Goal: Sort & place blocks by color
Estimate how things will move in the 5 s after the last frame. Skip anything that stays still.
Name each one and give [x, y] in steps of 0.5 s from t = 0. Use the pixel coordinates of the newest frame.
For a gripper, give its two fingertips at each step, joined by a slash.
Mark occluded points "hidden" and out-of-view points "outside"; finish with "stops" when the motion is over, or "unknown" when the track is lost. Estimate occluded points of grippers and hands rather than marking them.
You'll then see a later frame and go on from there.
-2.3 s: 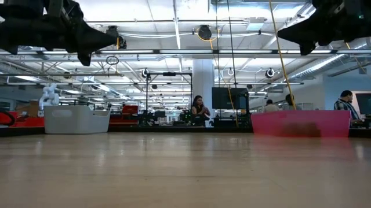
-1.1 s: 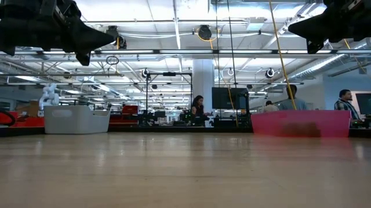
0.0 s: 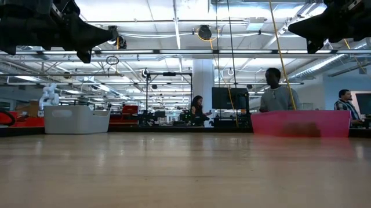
robot's left gripper: [113, 34]/[113, 34] [112, 45]/[112, 44] [104, 43]/[103, 43] [98, 43]/[98, 43] [93, 44]/[93, 44] [94, 48]/[94, 48] [94, 48]/[93, 48] stops
robot's right gripper: [291, 26]/[291, 26] [291, 26]/[291, 26] [297, 26]/[297, 26] [297, 28]/[297, 28] [297, 31]/[297, 31] [290, 41]/[290, 41] [290, 50]/[290, 50] [290, 53]/[290, 53] [290, 54]/[290, 54] [290, 51]/[290, 51] [290, 50]/[290, 50]

